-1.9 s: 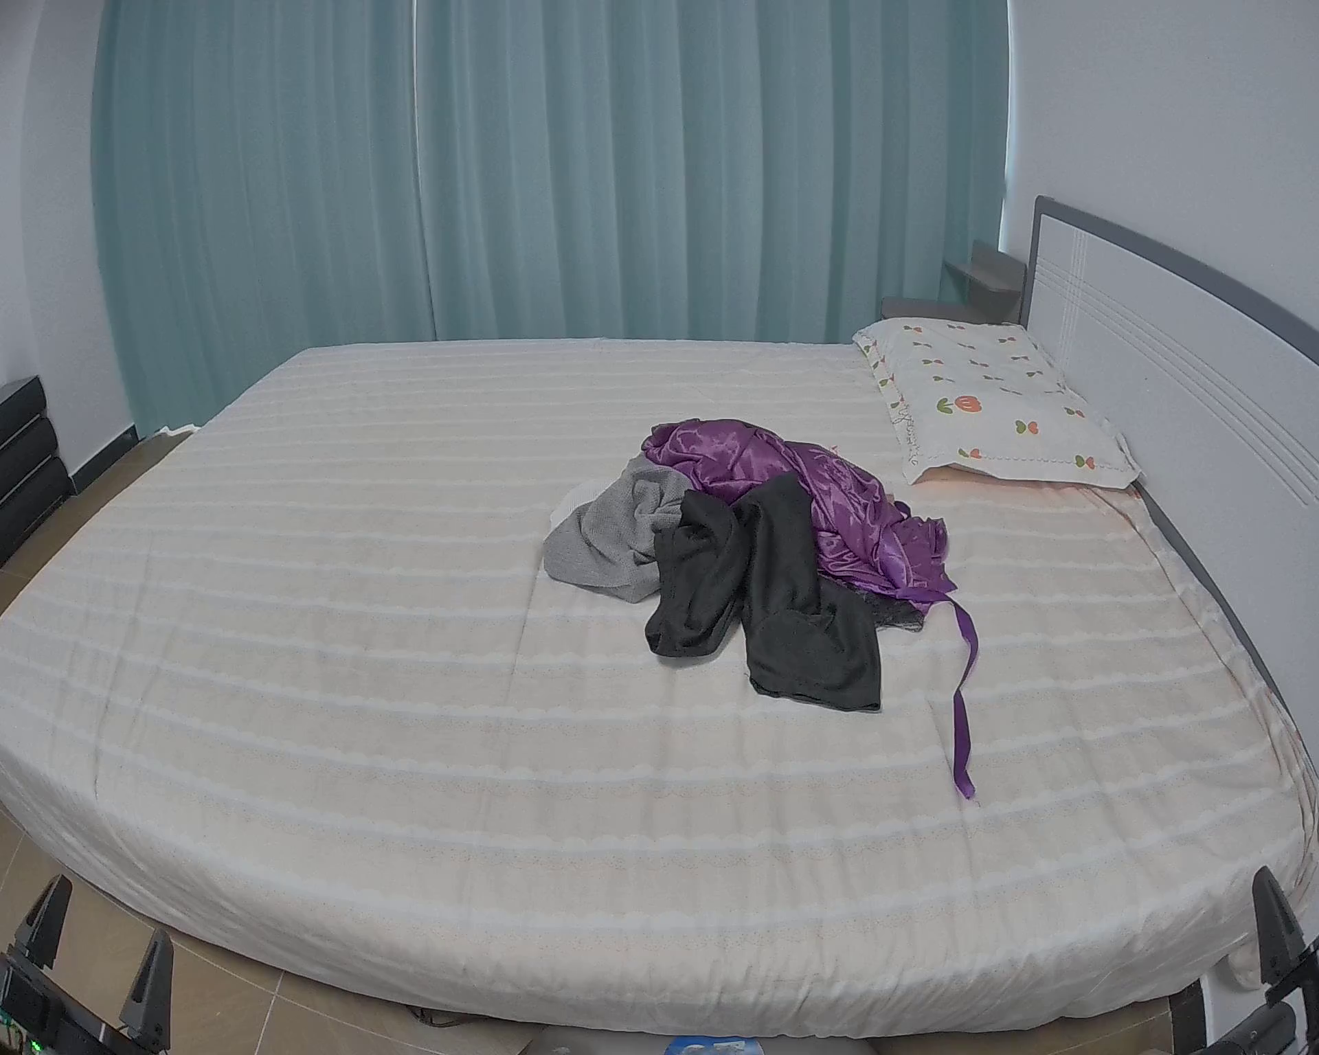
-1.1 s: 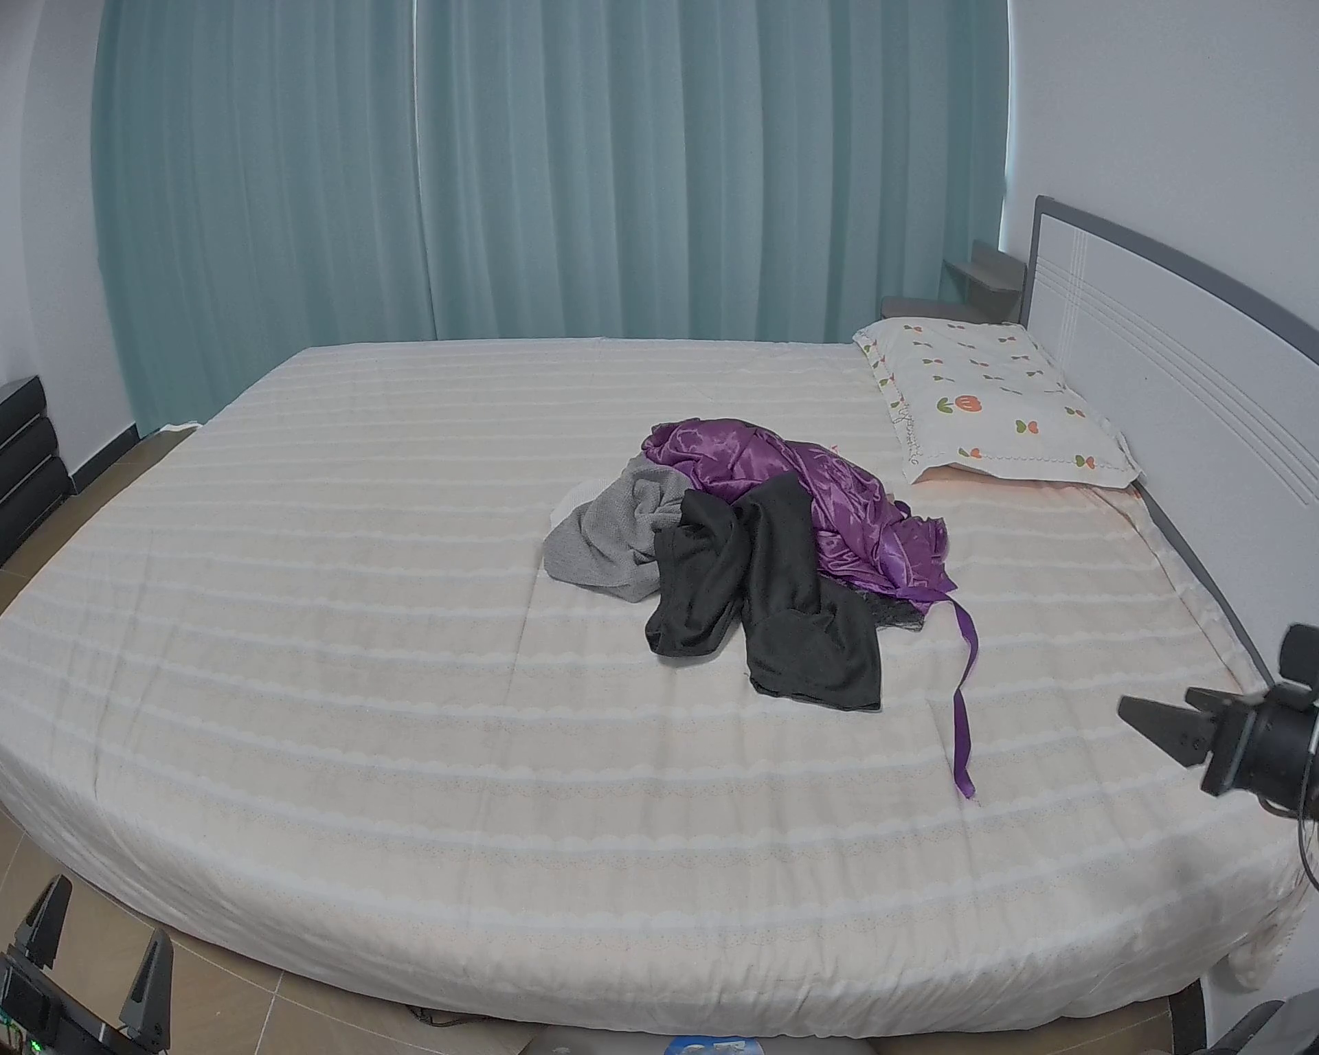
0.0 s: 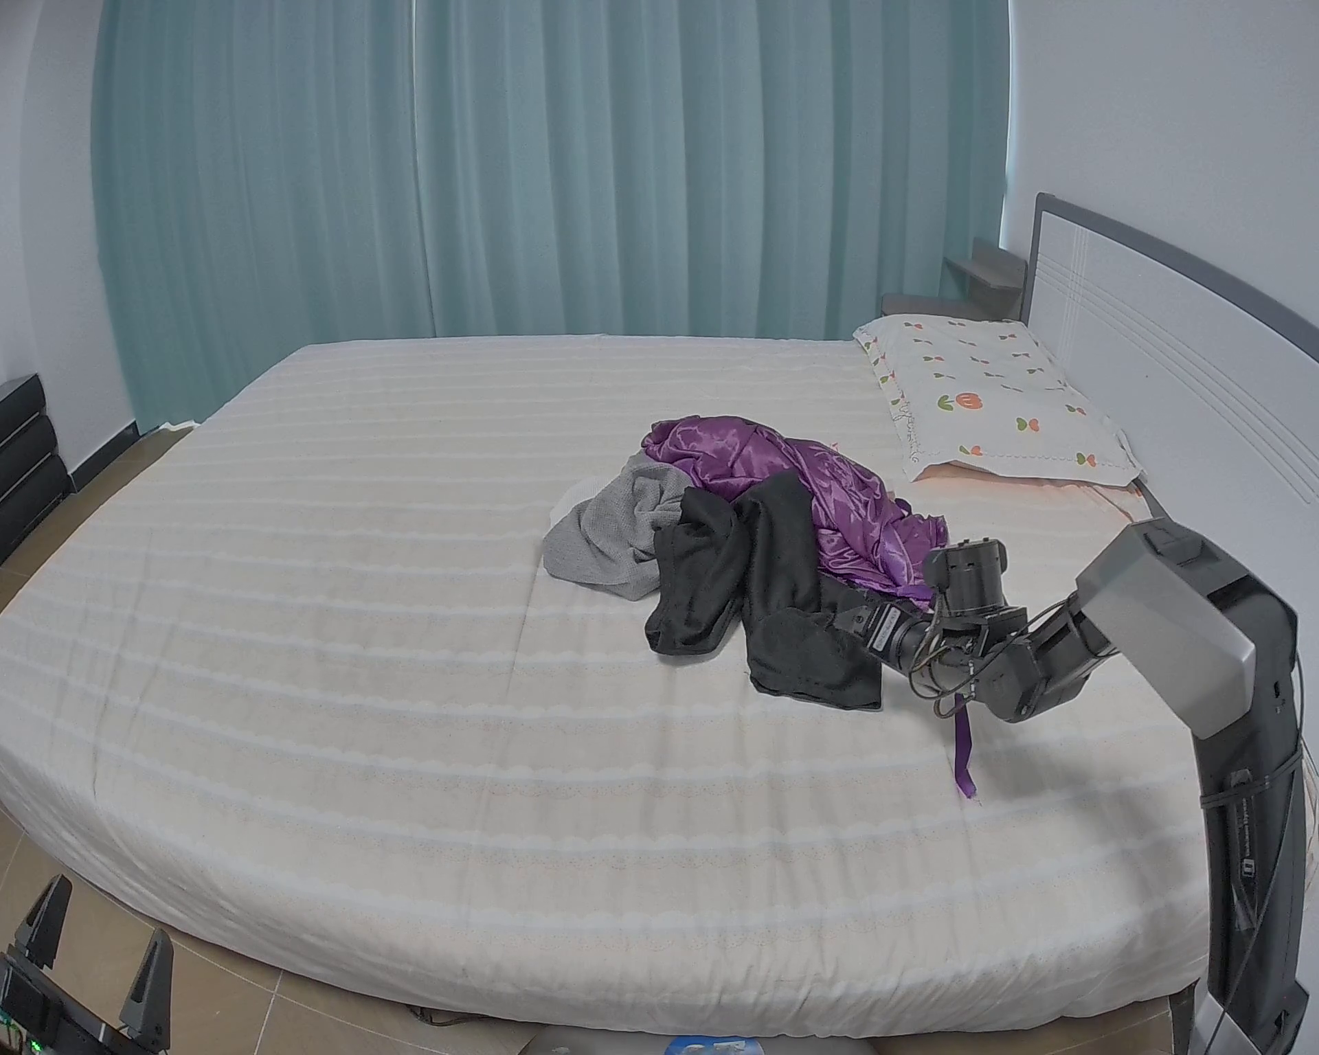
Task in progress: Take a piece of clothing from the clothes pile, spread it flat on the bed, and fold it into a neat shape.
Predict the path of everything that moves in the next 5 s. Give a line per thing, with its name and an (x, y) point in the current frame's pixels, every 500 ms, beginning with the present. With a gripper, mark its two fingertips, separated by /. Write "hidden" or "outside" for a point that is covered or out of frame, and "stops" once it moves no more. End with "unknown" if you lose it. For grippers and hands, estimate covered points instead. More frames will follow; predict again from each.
black T-shirt: (765, 593) (765, 593) (788, 607) (811, 621) (835, 635) (857, 635) (865, 636) (868, 643) (868, 640) (869, 628) (872, 624)
robot's left gripper: (66, 879)/(159, 931) (66, 879)/(160, 931) (66, 879)/(159, 931) (66, 879)/(160, 931) (67, 877)/(163, 934) (18, 777)/(92, 859) (218, 764)/(308, 845) (406, 741)/(507, 782) (576, 754)/(681, 783) (625, 718)/(722, 737) (669, 700)/(703, 705)
robot's right gripper: (843, 625)/(908, 664) (814, 651)/(864, 679) (839, 651)/(843, 654) (869, 633)/(873, 637) (916, 521)/(919, 526) (958, 421)/(960, 427) (977, 409)/(978, 416) (982, 424)/(984, 430) (973, 418)/(974, 425) (986, 393)/(987, 400) (992, 390)/(993, 396)

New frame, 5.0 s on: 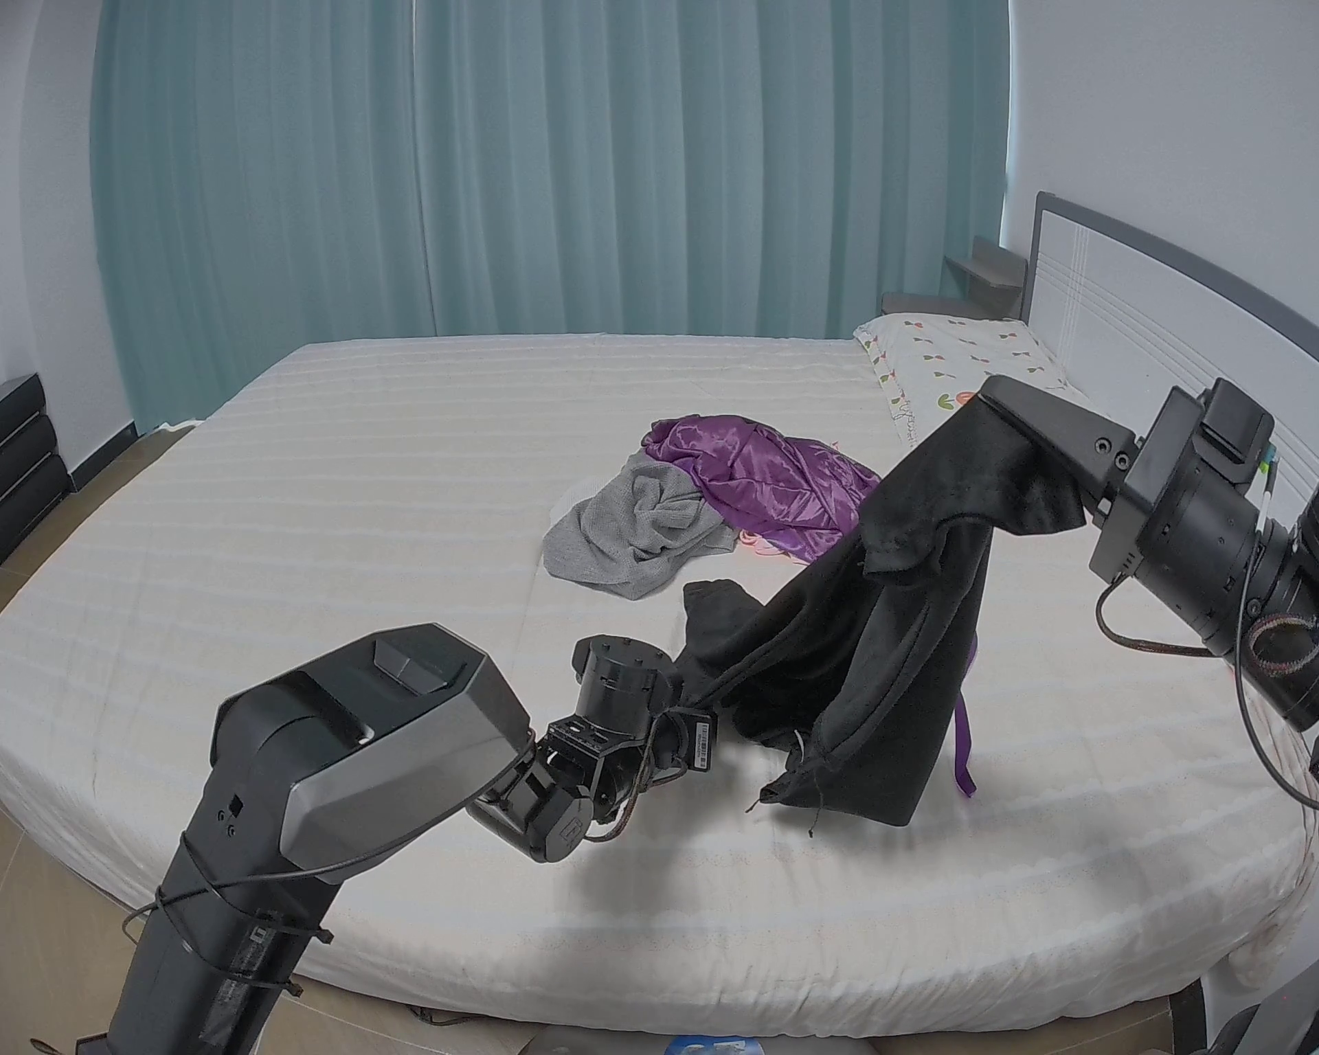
black T-shirt: (872, 624) (870, 655) (810, 575) (742, 618) (719, 725) (712, 727) (708, 706) (710, 701) (736, 699) (766, 705) (794, 721)
robot's left gripper: (669, 700)/(703, 705) (629, 676)/(635, 676) (493, 489)/(499, 486) (433, 509)/(439, 504) (489, 677)/(495, 673) (484, 721)/(489, 718) (482, 725)/(487, 722) (482, 700)/(487, 696) (476, 685)/(481, 681) stops
robot's right gripper: (992, 390)/(993, 396) (982, 417)/(984, 423) (972, 297)/(976, 303) (943, 402)/(946, 406) (903, 587)/(907, 590) (905, 622)/(908, 625) (910, 615)/(913, 618) (911, 611)/(914, 614) (922, 586)/(926, 589) stops

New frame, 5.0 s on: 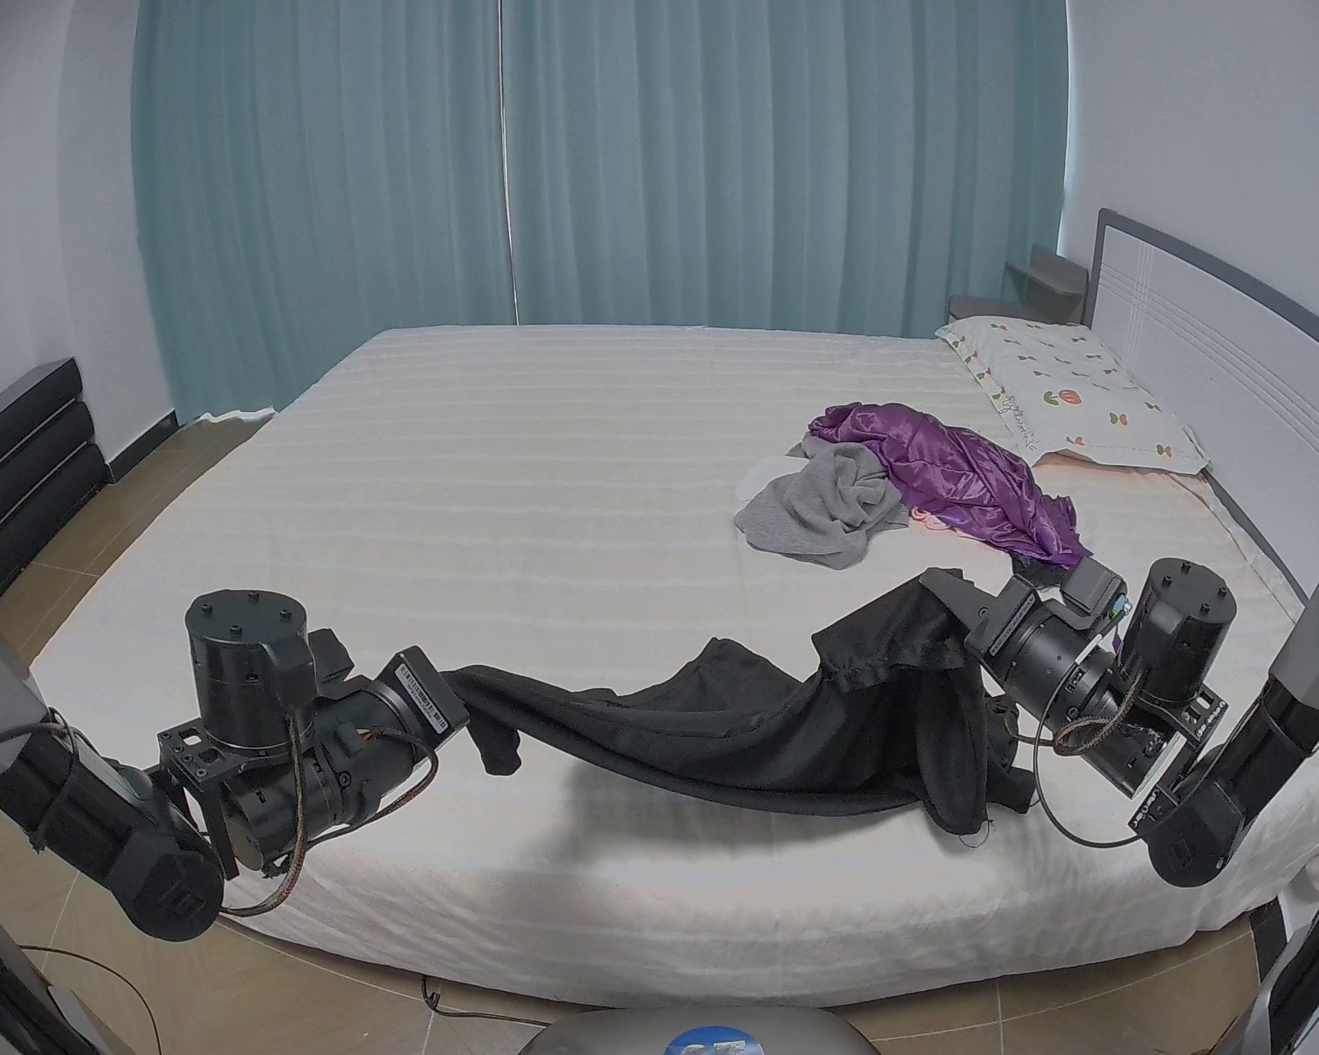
black T-shirt: (794, 721) (796, 720) (799, 719) (802, 723) (794, 697) (779, 657) (766, 621) (757, 625) (752, 682) (743, 723) (736, 743)
robot's left gripper: (474, 680)/(478, 676) (475, 682)/(479, 677) (475, 682)/(480, 678) (477, 687)/(481, 682) (455, 667)/(460, 662) (377, 538)/(382, 532) (441, 411)/(447, 405) (475, 441)/(481, 437) (512, 496)/(516, 493) (509, 585)/(559, 547) (471, 625)/(541, 581)
robot's right gripper: (930, 579)/(933, 582) (934, 575)/(936, 579) (935, 576)/(938, 579) (937, 582)/(940, 585) (970, 562)/(973, 566) (1068, 460)/(1070, 465) (1071, 301)/(1074, 306) (978, 339)/(982, 343) (932, 408)/(936, 411) (877, 488)/(911, 511) (899, 492)/(957, 535)

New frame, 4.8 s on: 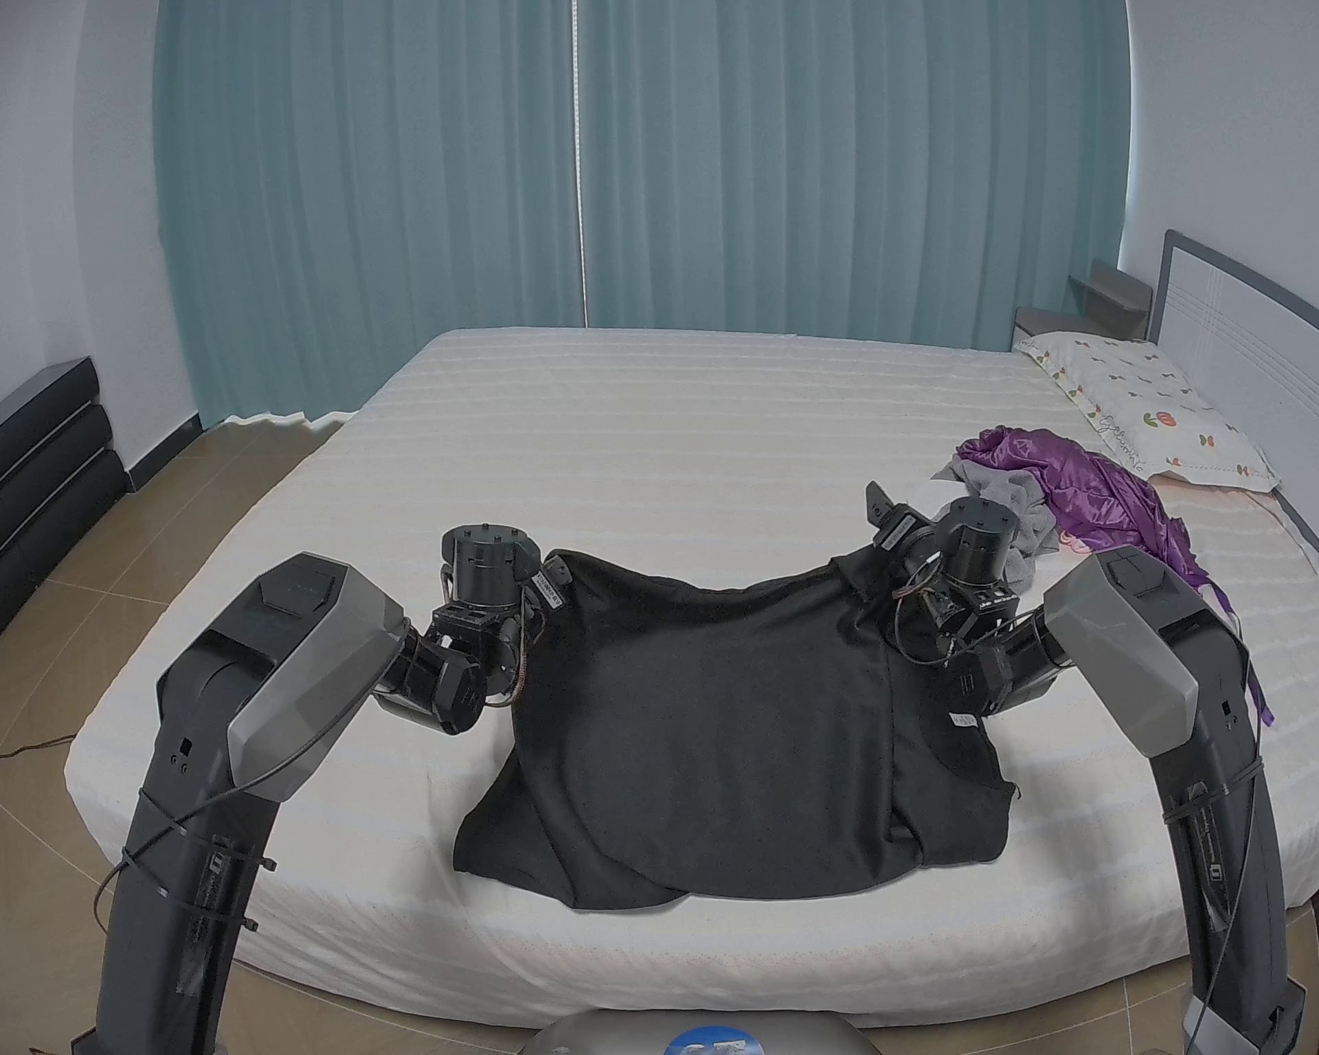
black T-shirt: (736, 742) (736, 746) (736, 749) (736, 750) (736, 750) (710, 752) (688, 755) (686, 748) (688, 734) (690, 720) (687, 717)
robot's left gripper: (483, 604)/(551, 558) (467, 633)/(538, 590) (461, 638)/(532, 588) (441, 725)/(510, 664) (440, 777)/(499, 698) (445, 783)/(502, 703) (437, 795)/(495, 716) (413, 809)/(479, 739) (405, 839)/(473, 777) (401, 828)/(462, 769) (416, 808)/(420, 805)
robot's right gripper: (881, 490)/(941, 533) (891, 548)/(949, 587) (908, 537)/(959, 586) (931, 612)/(982, 660) (958, 665)/(996, 728) (946, 681)/(986, 742) (944, 687)/(985, 748) (939, 698)/(982, 758) (936, 705)/(979, 764) (931, 713)/(976, 770) (924, 734)/(973, 785)

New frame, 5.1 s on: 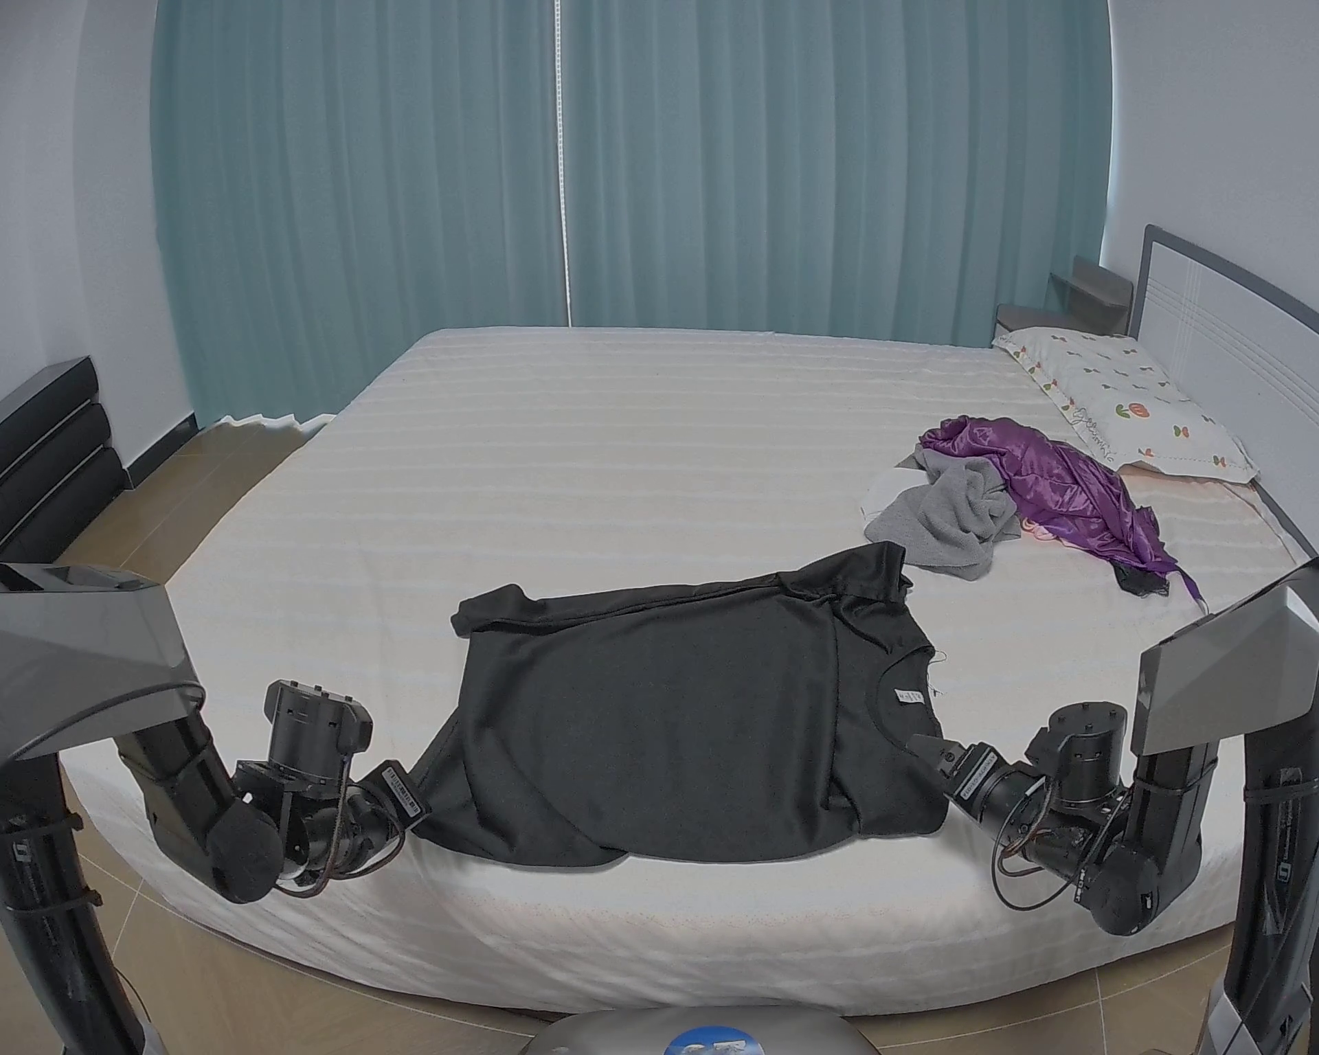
black T-shirt: (686, 717) (683, 717) (680, 706) (670, 691) (668, 688) (669, 688) (670, 688) (680, 697) (702, 720) (709, 734) (711, 734)
robot's left gripper: (407, 809)/(411, 806) (382, 803)/(386, 800) (376, 777)/(380, 773) (373, 773)/(377, 769) (374, 782)/(378, 778) (374, 783)/(379, 780) (375, 786)/(379, 782) (372, 787)/(377, 784) (364, 792)/(369, 790) stops
robot's right gripper: (916, 742)/(967, 791) (899, 750)/(929, 776) (913, 651)/(917, 654) (886, 556)/(889, 560) (882, 559)/(931, 610) (885, 642)/(941, 681) (859, 707)/(894, 722) (896, 727)/(900, 729) (953, 796)/(957, 798) (927, 816)/(990, 839) (950, 801)/(957, 805)

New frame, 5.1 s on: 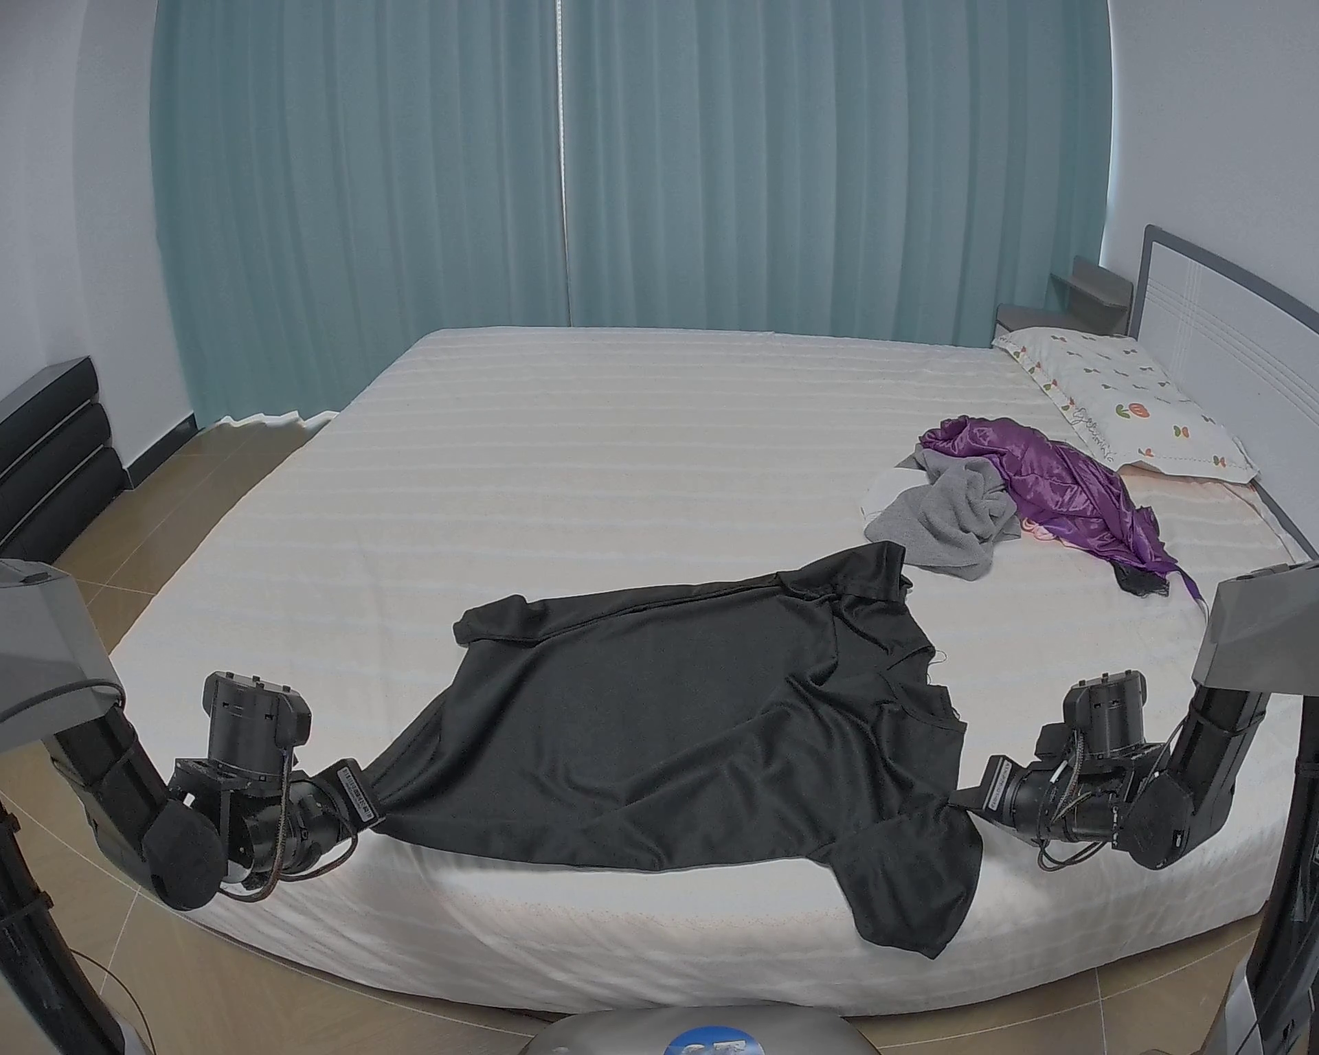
black T-shirt: (711, 734) (707, 734) (700, 739) (697, 742) (697, 744) (697, 769) (697, 782) (697, 783) (695, 782) (689, 779) (683, 776)
robot's left gripper: (361, 802)/(366, 800) (364, 831)/(369, 829) (360, 860)/(382, 853) (334, 810)/(415, 768) (343, 794)/(420, 743) (351, 796)/(425, 743) (357, 796)/(429, 743) (387, 727)/(455, 669) (433, 671)/(496, 622) (435, 683)/(475, 651) (428, 635)/(431, 632)
robot's right gripper: (955, 799)/(958, 801) (991, 765)/(994, 767) (969, 776)/(1005, 798) (967, 747)/(1018, 795) (974, 745)/(1023, 793) (969, 748)/(1018, 795) (966, 749)/(1015, 797) (956, 746)/(1002, 799) (944, 755)/(991, 808) stops

